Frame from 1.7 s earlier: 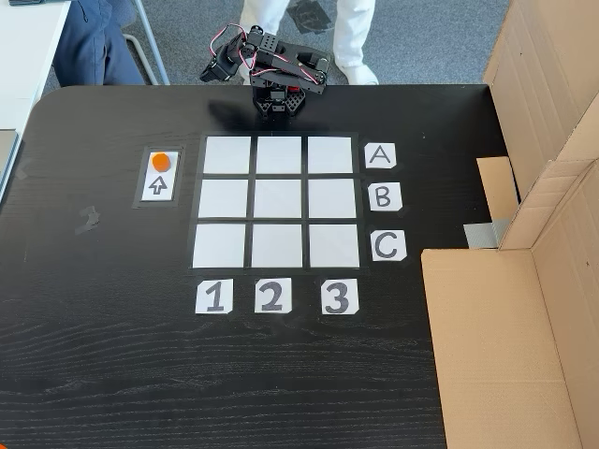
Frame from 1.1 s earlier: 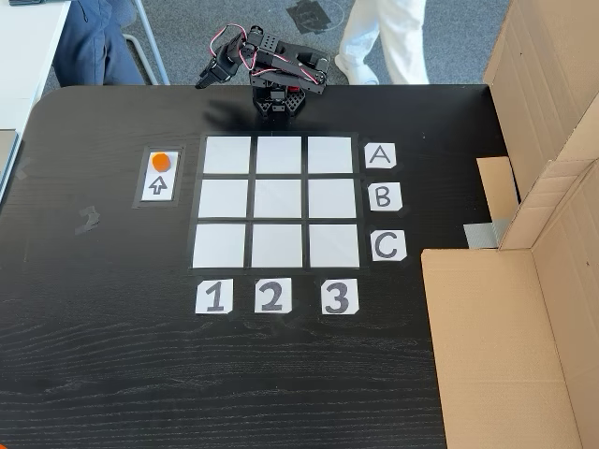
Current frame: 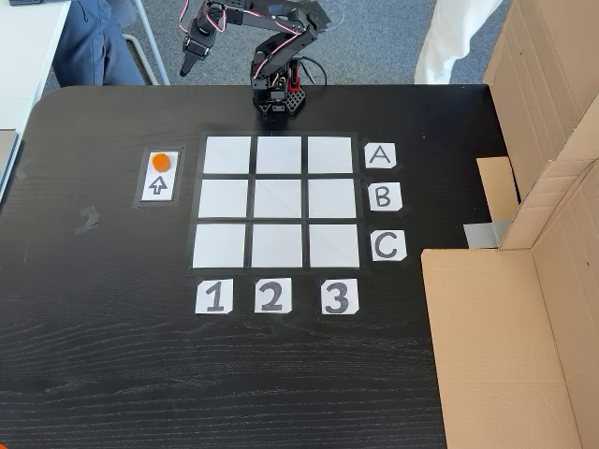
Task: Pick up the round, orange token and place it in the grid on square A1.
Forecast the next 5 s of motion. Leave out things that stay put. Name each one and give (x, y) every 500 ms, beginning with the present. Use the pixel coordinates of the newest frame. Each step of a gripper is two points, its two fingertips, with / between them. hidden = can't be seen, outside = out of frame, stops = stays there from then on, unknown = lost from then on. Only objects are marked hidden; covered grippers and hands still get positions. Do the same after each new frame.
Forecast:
gripper: (185, 66)/(182, 75) (173, 82)/(172, 94) (171, 110)/(174, 123) (164, 126)/(168, 140) (159, 140)/(165, 156) (157, 146)/(164, 165) (156, 152)/(163, 170) (157, 155)/(163, 173) (159, 157)/(166, 176) (159, 158)/(164, 170) (160, 158)/(164, 168)

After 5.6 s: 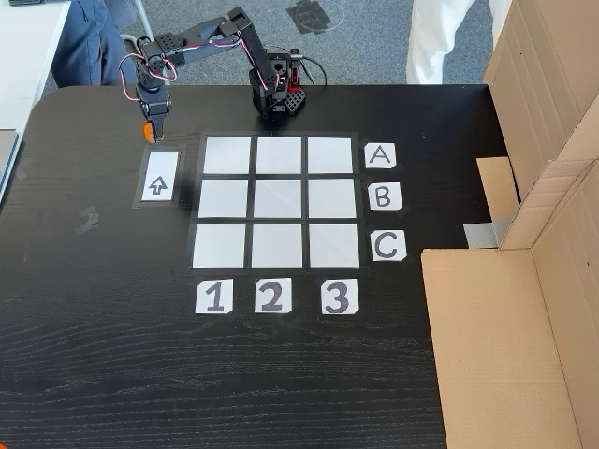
round orange token: (153, 132) (160, 106) (201, 108) (210, 119) (219, 131) (227, 143) (227, 145) stops
gripper: (153, 130)/(157, 140) (160, 104)/(164, 114) (200, 106)/(207, 115) (223, 120)/(230, 129) (227, 134)/(235, 142) (226, 142)/(234, 150) (222, 146)/(230, 154) (222, 147)/(230, 155) (222, 147)/(238, 163) (197, 146)/(214, 165) (159, 118)/(171, 140)

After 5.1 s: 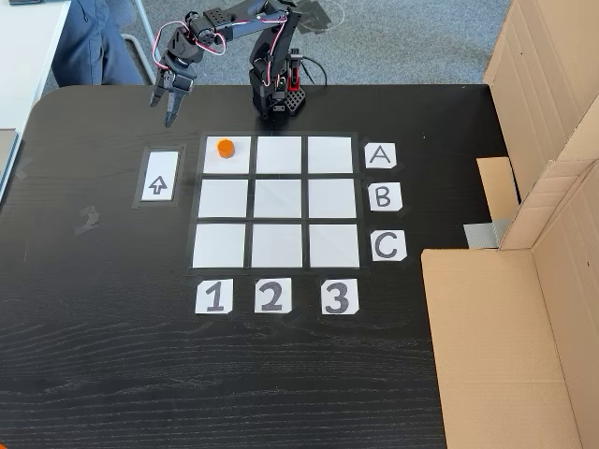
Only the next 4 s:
gripper: (154, 109)/(165, 130) (143, 62)/(144, 84) (160, 37)/(151, 57) (181, 52)/(170, 71) (189, 65)/(177, 83) (194, 76)/(187, 88) (198, 79)/(194, 86) stops

